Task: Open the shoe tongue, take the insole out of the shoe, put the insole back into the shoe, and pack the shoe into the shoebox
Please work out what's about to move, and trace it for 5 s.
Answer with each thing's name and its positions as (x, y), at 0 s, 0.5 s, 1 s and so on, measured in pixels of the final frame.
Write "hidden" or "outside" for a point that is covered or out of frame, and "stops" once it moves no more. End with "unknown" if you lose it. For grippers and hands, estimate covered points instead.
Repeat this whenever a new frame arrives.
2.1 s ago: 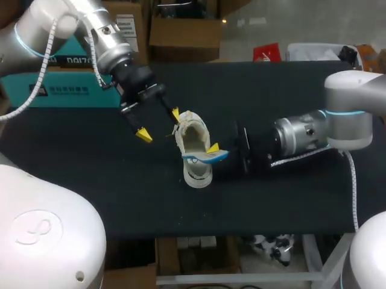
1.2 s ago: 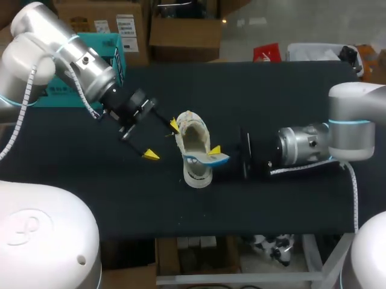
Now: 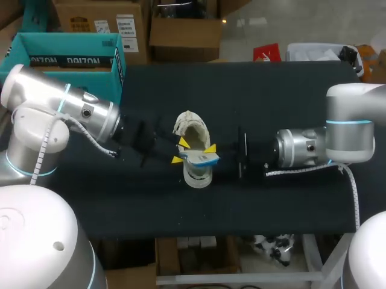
white insole with blue underside: (200, 157) (199, 156) (198, 155) (196, 153) (194, 150) (195, 151) (196, 154) (196, 154) (196, 151) (196, 148) (197, 148)
robot's left gripper: (183, 151) (187, 151) (187, 149) (188, 146) (189, 144) (189, 146) (184, 156) (185, 155) (186, 153) (187, 148) (189, 150)

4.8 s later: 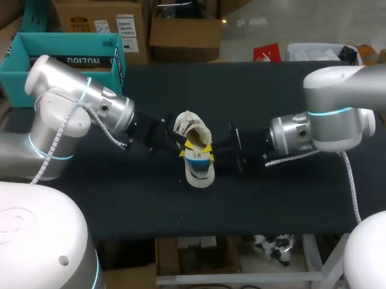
robot's left gripper: (189, 149) (187, 155) (189, 153) (190, 152) (192, 151) (192, 150) (192, 154) stops
robot's right gripper: (206, 155) (207, 156) (207, 158) (210, 159) (211, 159) (210, 156) (211, 155) (211, 155) stops

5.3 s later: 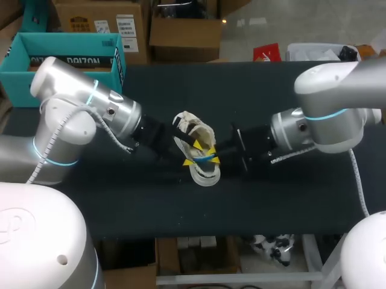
robot's left gripper: (195, 154) (185, 148) (164, 136) (147, 127) (148, 127) (149, 128) (163, 129) (166, 135) (169, 137) (171, 140) (171, 143)
robot's right gripper: (212, 158) (213, 161) (208, 156) (204, 163) (206, 169) (206, 163) (229, 153) (234, 146) (248, 142) (245, 140) (254, 137)

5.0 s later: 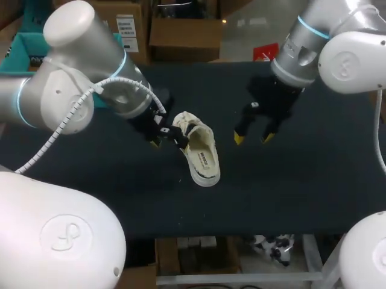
white and black sneaker: (198, 148) (198, 148) (198, 148) (198, 148) (198, 148) (197, 145) (185, 130) (162, 94) (122, 54) (91, 39) (78, 47)
white insole with blue underside: (199, 151) (199, 151) (199, 151) (199, 151) (199, 151) (198, 148) (184, 134) (157, 99) (116, 58) (86, 44) (73, 52)
robot's left gripper: (171, 143) (177, 144) (181, 145) (185, 143) (186, 140) (188, 135) (180, 120) (153, 79) (111, 33) (77, 18) (55, 25)
robot's right gripper: (254, 137) (254, 134) (267, 131) (283, 130) (291, 129) (298, 131) (300, 127) stops

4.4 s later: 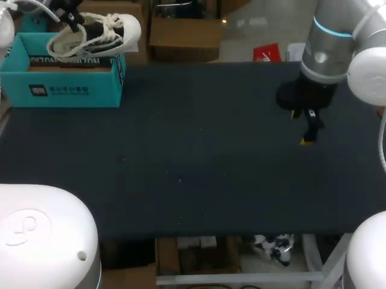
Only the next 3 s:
white and black sneaker: (94, 37) (81, 45) (68, 53) (64, 61) (70, 69) stops
white insole with blue underside: (88, 43) (76, 50) (63, 58) (55, 63) hidden hidden hidden
robot's left gripper: (83, 19) (59, 22) (46, 37) (51, 52) (58, 52) (66, 44) (75, 55)

